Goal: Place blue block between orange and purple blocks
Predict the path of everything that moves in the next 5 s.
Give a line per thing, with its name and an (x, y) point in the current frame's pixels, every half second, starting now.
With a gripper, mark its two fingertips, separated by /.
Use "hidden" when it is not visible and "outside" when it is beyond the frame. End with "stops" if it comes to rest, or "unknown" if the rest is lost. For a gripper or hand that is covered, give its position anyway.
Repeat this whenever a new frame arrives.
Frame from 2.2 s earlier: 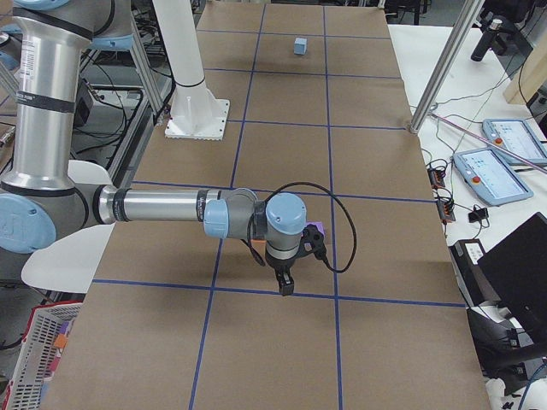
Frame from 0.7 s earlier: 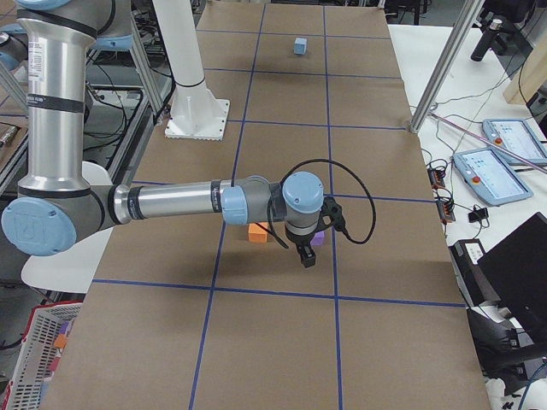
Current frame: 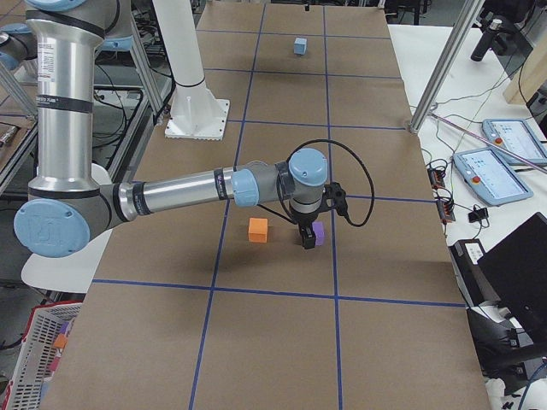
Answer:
light blue block: (300, 46) (300, 46) (300, 46) (300, 46) (303, 47) (307, 49) (309, 52) (304, 75) (300, 98) (297, 116) (297, 116)
robot's left gripper: (313, 6)/(307, 11) (303, 23)/(299, 29) (301, 32)/(296, 40) (300, 37)/(295, 46) (302, 43)/(297, 50) (304, 47)/(301, 52) (312, 50)/(309, 56) (307, 77)/(306, 83) (299, 107)/(299, 114) (295, 111)/(294, 122) (306, 99)/(305, 110)
robot's right gripper: (299, 218)/(306, 244) (306, 224)/(316, 249) (308, 225)/(318, 250) (308, 226)/(319, 250) (308, 225)/(319, 250) (308, 225)/(319, 249) (308, 225)/(319, 249) (308, 225)/(319, 249) (308, 225)/(319, 249) (308, 224)/(319, 249) (313, 216)/(325, 240)

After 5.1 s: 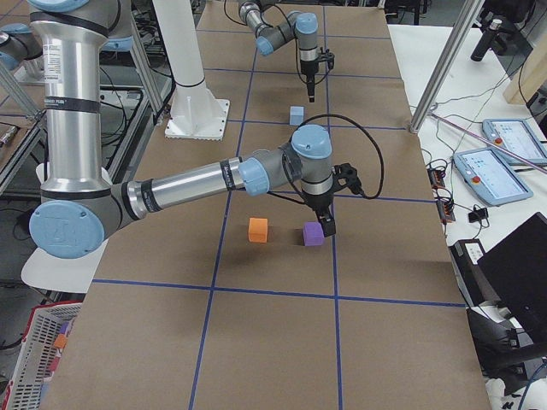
light blue block: (297, 116) (297, 116) (297, 116) (297, 116) (297, 116) (297, 116) (298, 115) (300, 114) (316, 121) (318, 148) (310, 174)
robot's left gripper: (312, 90)/(311, 101) (320, 57)/(319, 66) (322, 36)/(321, 46) (320, 10)/(316, 20) outside/(311, 0) outside/(308, 1) outside/(306, 1) outside/(306, 2) outside/(304, 2) stops
robot's right gripper: (317, 208)/(328, 232) (328, 163)/(335, 185) (322, 120)/(325, 138) (314, 102)/(314, 118) (303, 104)/(302, 117) (296, 107)/(295, 119) (297, 113)/(297, 124) (302, 113)/(302, 121) (317, 119)/(318, 128) (321, 144)/(324, 155) (305, 183)/(307, 196)

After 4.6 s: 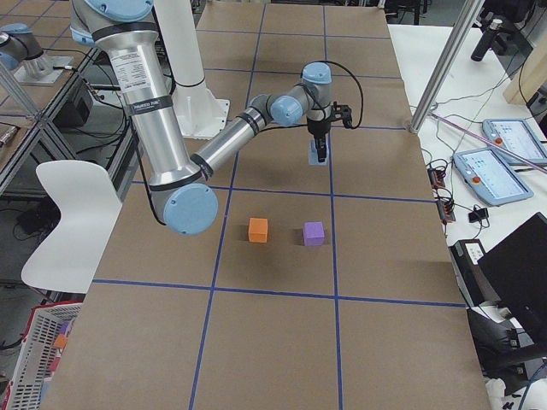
light blue block: (318, 153) (308, 179) (298, 205) (289, 230) (288, 230) (287, 231) (284, 233) stops
robot's right gripper: (319, 150)/(321, 162) (303, 190)/(304, 203) (291, 217)/(292, 231) (292, 225)/(293, 238) (293, 225)/(294, 238) (290, 224)/(291, 238) (287, 226)/(288, 242) (287, 221)/(289, 242) (297, 216)/(299, 239) (306, 242)/(312, 269) (299, 254)/(303, 284)

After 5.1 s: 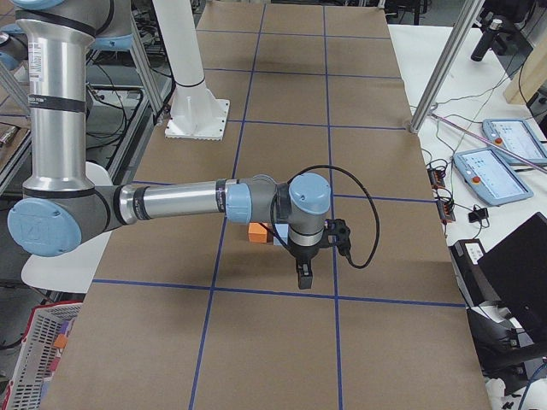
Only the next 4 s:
robot's right gripper: (299, 255)/(303, 285) (297, 257)/(301, 286) (295, 260)/(298, 289) (293, 264)/(297, 294) stops

